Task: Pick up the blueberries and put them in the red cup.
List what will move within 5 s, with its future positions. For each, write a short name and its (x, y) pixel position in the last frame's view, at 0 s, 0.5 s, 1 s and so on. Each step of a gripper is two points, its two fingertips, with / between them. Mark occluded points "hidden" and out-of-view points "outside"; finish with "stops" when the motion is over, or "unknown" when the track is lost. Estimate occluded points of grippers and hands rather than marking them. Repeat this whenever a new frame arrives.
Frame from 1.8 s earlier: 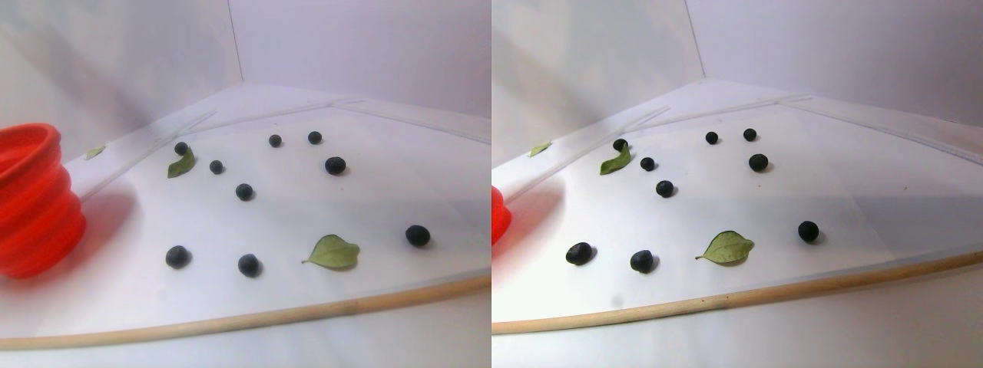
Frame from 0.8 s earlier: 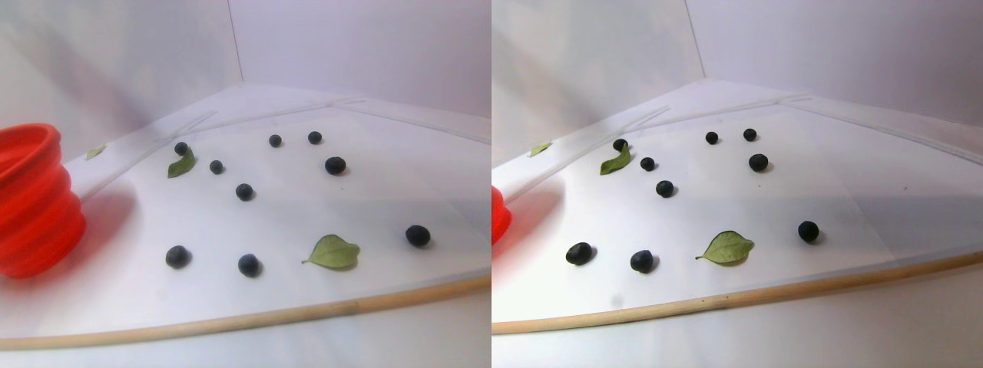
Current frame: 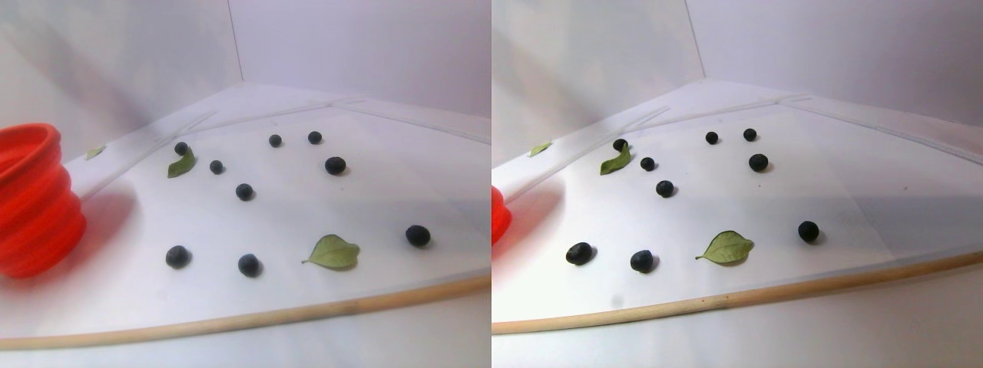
black gripper with pink fingertips: outside outside outside outside outside outside outside outside outside (247, 15)/(281, 11) (258, 34)/(290, 28)

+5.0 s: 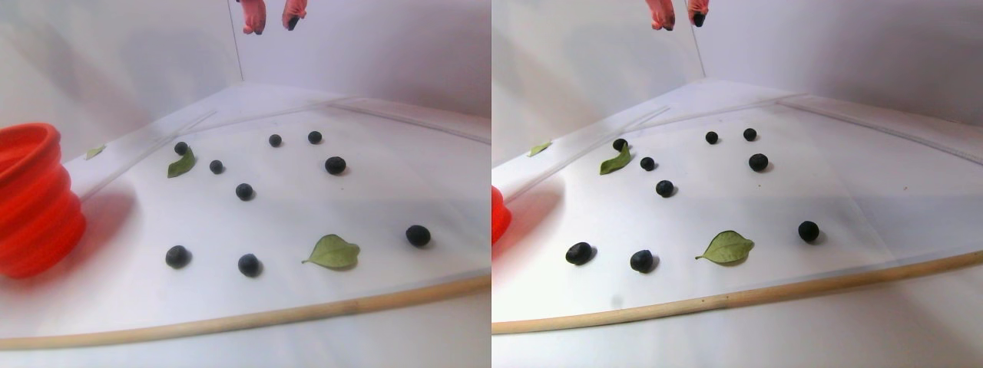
black gripper with pink fingertips: (258, 34)/(290, 28) (260, 56)/(291, 51) (261, 79)/(292, 75) (263, 101)/(293, 98) (264, 118)/(295, 113) (261, 132)/(289, 129) (258, 136)/(287, 133) (260, 141)/(287, 138) stops

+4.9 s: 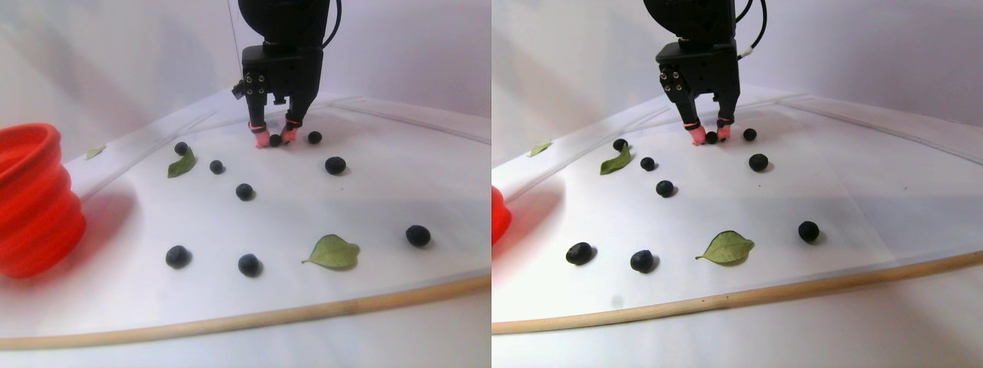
blueberry: (275, 141) (265, 130) (251, 119) (227, 106) (193, 93) (148, 70) (97, 44) hidden hidden hidden hidden
black gripper with pink fingertips: (266, 146)/(284, 143) (255, 135)/(274, 132) (242, 123)/(261, 122) (216, 111)/(237, 110) (180, 97)/(204, 98) (134, 74)/(163, 77) (80, 48)/(114, 56) (41, 46)/(64, 56) (7, 50)/(14, 60) (0, 73)/(2, 84) (0, 93)/(0, 103)

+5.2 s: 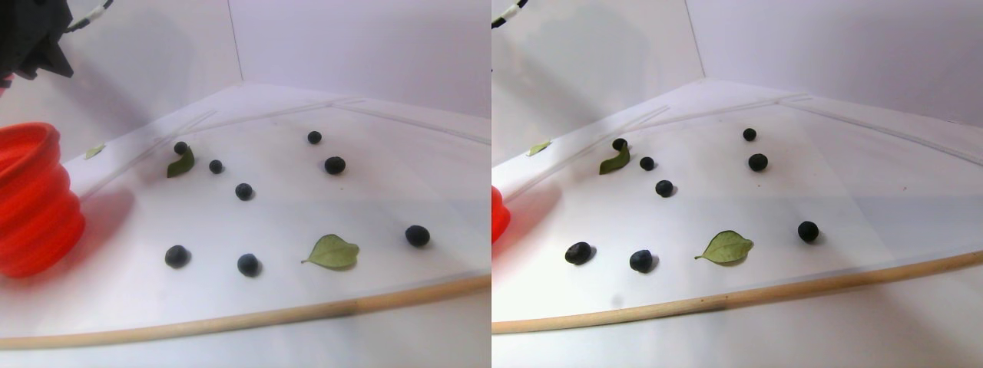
black gripper with pink fingertips: (0, 98)/(0, 109) (0, 104)/(0, 117) (0, 114)/(13, 124) (20, 104)/(58, 112) (64, 90)/(107, 98) (117, 94)/(156, 98) (157, 101)/(192, 103) (169, 113)/(203, 112) (174, 136)/(203, 131) (169, 141)/(195, 135) (170, 148)/(194, 142)

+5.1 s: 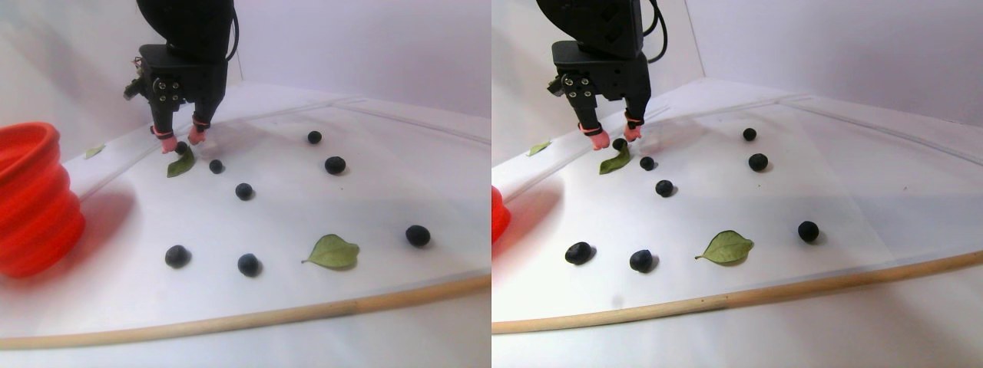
blueberry: (181, 149) (181, 149) (180, 149) (180, 149) (180, 149) (172, 136) (161, 122) (138, 110) (113, 97) (82, 85) (36, 75)
black gripper with pink fingertips: (170, 150)/(194, 144) (166, 148)/(189, 143) (166, 153)/(187, 146) (169, 156)/(187, 147) (170, 156)/(187, 147) (162, 143)/(182, 135) (149, 129)/(171, 123) (124, 115)/(151, 113) (97, 101)/(129, 103) (65, 88)/(101, 93) (20, 79)/(57, 86)

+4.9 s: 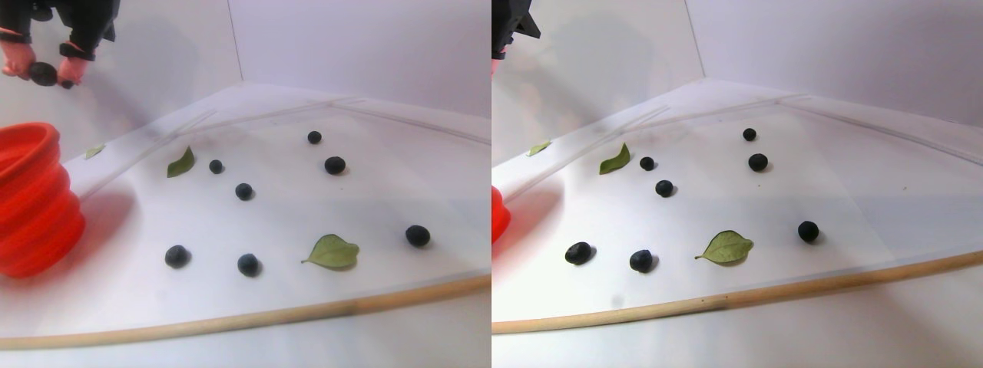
blueberry: (43, 74) (8, 79) hidden hidden hidden hidden hidden hidden hidden hidden hidden
black gripper with pink fingertips: (25, 78)/(64, 84) (4, 83)/(29, 91) (0, 103)/(7, 112) (0, 109)/(6, 118) (8, 102)/(42, 111) (41, 100)/(86, 108) (88, 107)/(127, 112) (134, 106)/(169, 107) (175, 112)/(207, 112) (187, 130)/(218, 127) (194, 141)/(224, 138)

